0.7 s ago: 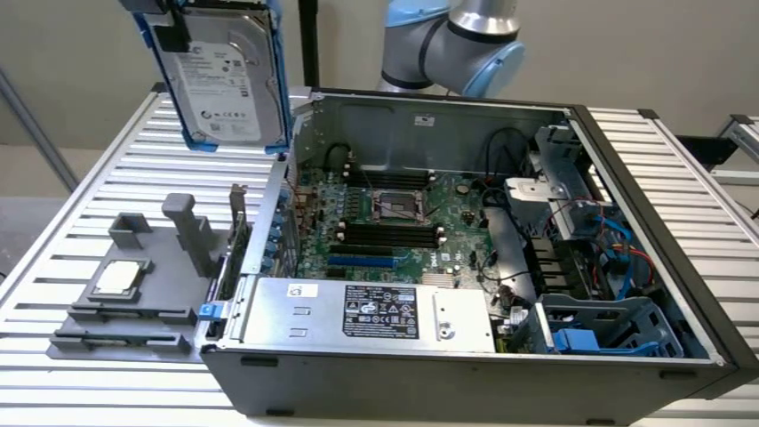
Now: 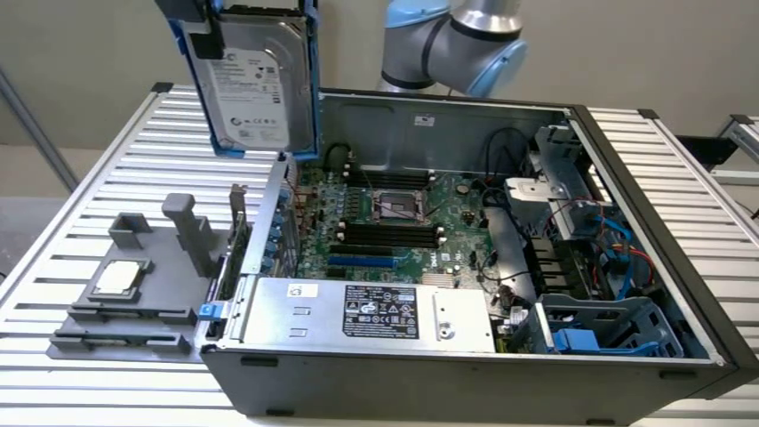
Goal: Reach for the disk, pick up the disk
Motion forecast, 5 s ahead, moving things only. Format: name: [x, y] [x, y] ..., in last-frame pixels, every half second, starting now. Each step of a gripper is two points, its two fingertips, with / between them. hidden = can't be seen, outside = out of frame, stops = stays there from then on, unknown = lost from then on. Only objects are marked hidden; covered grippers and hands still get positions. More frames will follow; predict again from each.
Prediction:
hard disk in blue caddy: [253, 82] [276, 89] [299, 95] [322, 103] [347, 110] [373, 117] [400, 126] [427, 136] [452, 146] [478, 155] [505, 165]
gripper: [217, 39]/[211, 53] [239, 45]/[234, 60] [262, 52]/[258, 67] [286, 59]/[283, 75] [310, 66]/[308, 82] [336, 73]/[335, 90] [362, 81]/[363, 99] [389, 89]/[391, 108] [414, 98]/[417, 118] [440, 108]/[445, 129] [467, 119]/[473, 141]

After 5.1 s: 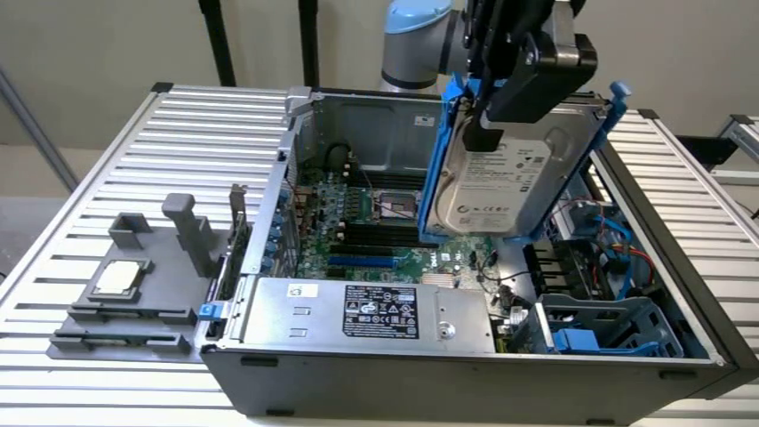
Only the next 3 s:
hard disk in blue caddy: [510, 167] [540, 179] [571, 190] [601, 202] [629, 211] [656, 219] [677, 225]
gripper: [473, 121]/[479, 143] [501, 132]/[509, 155] [532, 144]/[542, 168] [565, 156]/[577, 181] [600, 166]/[614, 192] [634, 173]/[650, 199] [664, 178]/[682, 204]

